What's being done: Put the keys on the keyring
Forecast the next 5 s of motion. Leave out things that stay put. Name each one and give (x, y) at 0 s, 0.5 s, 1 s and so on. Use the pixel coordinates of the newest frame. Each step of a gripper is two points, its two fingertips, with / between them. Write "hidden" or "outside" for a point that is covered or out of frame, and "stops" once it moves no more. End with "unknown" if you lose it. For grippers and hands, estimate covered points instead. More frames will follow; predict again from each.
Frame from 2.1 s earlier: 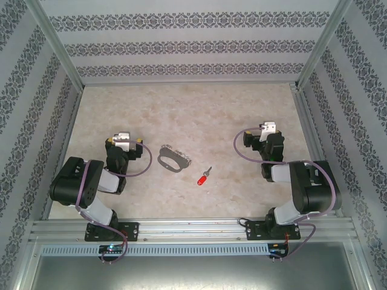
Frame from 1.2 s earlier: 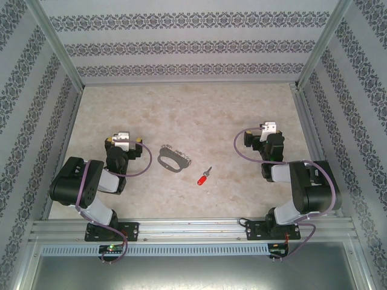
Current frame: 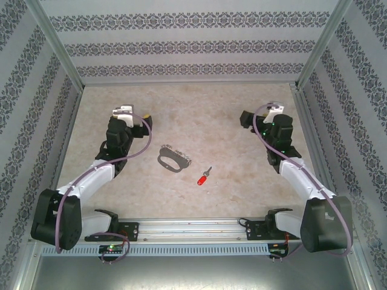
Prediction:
robot's left gripper: (124, 115)/(146, 115) (138, 127)/(157, 123) (160, 150)/(178, 146) (157, 158)/(175, 154) (160, 156)/(178, 151) (161, 155)/(178, 151) (161, 154)/(177, 149) (163, 145)/(179, 139) (165, 139)/(180, 134) (160, 140)/(174, 136) (154, 145)/(169, 140)
robot's right gripper: (245, 111)/(263, 115) (204, 145)/(217, 143) (188, 164)/(201, 160) (187, 167)/(198, 163) (187, 167)/(198, 163) (184, 170)/(195, 167) (179, 167)/(190, 164) (179, 166)/(189, 163) (179, 166)/(190, 163) (180, 167)/(188, 165) (179, 170)/(186, 168)

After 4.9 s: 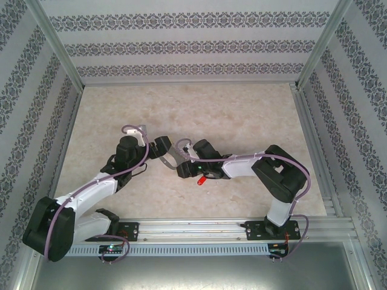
robot's right gripper: (178, 171)/(185, 168) (180, 169)/(189, 166) (180, 166)/(188, 163) (184, 168)/(193, 165) (183, 165)/(192, 162) (182, 165)/(191, 163) (182, 165)/(190, 163) (182, 165)/(189, 163) (187, 167)/(194, 167) (187, 164)/(191, 165) (185, 164)/(187, 165)

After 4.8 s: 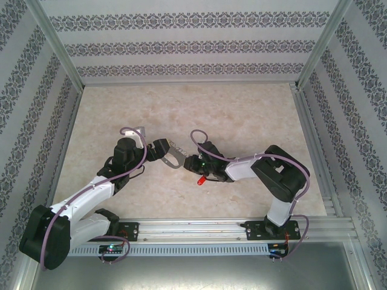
metal key organizer with rings: (174, 155) (174, 155) (176, 153) (179, 152) (177, 151) (175, 149) (175, 148) (176, 148) (179, 147) (180, 148) (175, 155)
robot's left gripper: (152, 145)/(168, 142) (152, 145)/(168, 142) (153, 144)/(168, 141) (154, 138)/(170, 135) (160, 128)/(175, 128) (166, 124)/(181, 126) (167, 131)/(174, 132) (181, 134)/(184, 135) (188, 131)/(190, 132) (191, 130)/(191, 130) (173, 124)/(182, 129)
robot's right gripper: (185, 164)/(188, 166) (185, 164)/(188, 165) (188, 164)/(188, 164) (190, 158)/(190, 158) (199, 133)/(199, 133) (191, 127)/(191, 127) (186, 138)/(186, 138) (188, 136)/(188, 136) (190, 135)/(190, 135) (192, 134)/(192, 134) (184, 141)/(185, 141)

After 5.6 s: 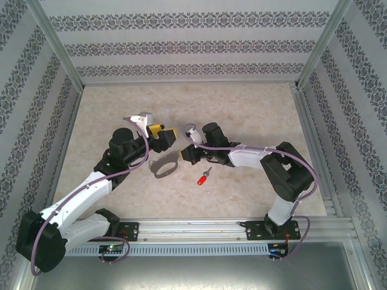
metal key organizer with rings: (164, 166) (166, 167) (166, 168) (166, 168) (166, 168) (166, 168) (166, 168) (172, 164) (193, 149) (185, 148) (187, 153)
robot's left gripper: (164, 126)/(176, 130) (165, 127)/(177, 130) (165, 127)/(177, 130) (165, 127)/(177, 130) (164, 127)/(177, 130) (163, 126)/(177, 130) (164, 127)/(177, 130) (164, 126)/(178, 130) (166, 127)/(178, 132) (180, 134)/(185, 138) (187, 136)/(191, 140)
robot's right gripper: (180, 154)/(180, 154) (185, 163)/(185, 163) (182, 159)/(187, 156) (181, 164)/(186, 161) (181, 169)/(186, 166) (182, 166)/(186, 164) (183, 166)/(186, 164) (185, 164)/(185, 163) (191, 139)/(191, 139) stops

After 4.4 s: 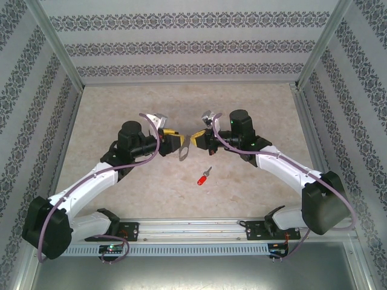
metal key organizer with rings: (184, 147) (187, 153) (187, 152) (187, 151) (187, 149) (190, 147) (192, 144) (193, 141) (193, 138) stops
robot's left gripper: (179, 134)/(184, 138) (186, 136)/(190, 140) (191, 136)/(192, 138) (191, 134)/(191, 135) (190, 134)/(190, 134) (190, 133)/(191, 133) (185, 130)/(191, 135) (185, 127)/(190, 131) (186, 122)/(190, 126) (189, 118)/(192, 121) (191, 119)/(194, 121)
robot's right gripper: (191, 139)/(191, 139) (191, 140)/(191, 140) (191, 138)/(191, 138) (191, 137)/(191, 136) (191, 136)/(193, 133) (193, 133)/(193, 133) (196, 131)/(196, 131) (199, 123)/(199, 123) (197, 119)/(197, 119) stops

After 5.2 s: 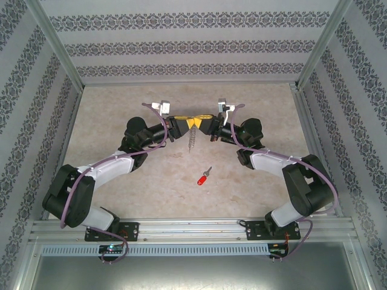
metal key organizer with rings: (192, 138) (193, 137) (195, 138) (195, 145) (195, 151) (196, 155) (197, 156) (198, 156) (198, 154) (197, 153) (198, 148)
robot's left gripper: (192, 119)/(193, 121) (193, 119)/(193, 119) (194, 124)/(194, 124) (195, 128)/(195, 128) (196, 137)/(196, 137) (197, 142)/(197, 142) (197, 142)/(197, 142) (197, 142)/(197, 142) (198, 140)/(198, 140) (198, 139)/(198, 140) (195, 128)/(196, 133)
robot's right gripper: (194, 119)/(194, 119) (195, 119)/(195, 117) (217, 117)/(219, 115) (214, 134)/(218, 131) (210, 144)/(215, 139) (205, 142)/(208, 136) (200, 146)/(202, 141) (200, 144)/(201, 140) (198, 142)/(199, 139) (198, 141)/(199, 139) (202, 136)/(202, 136)

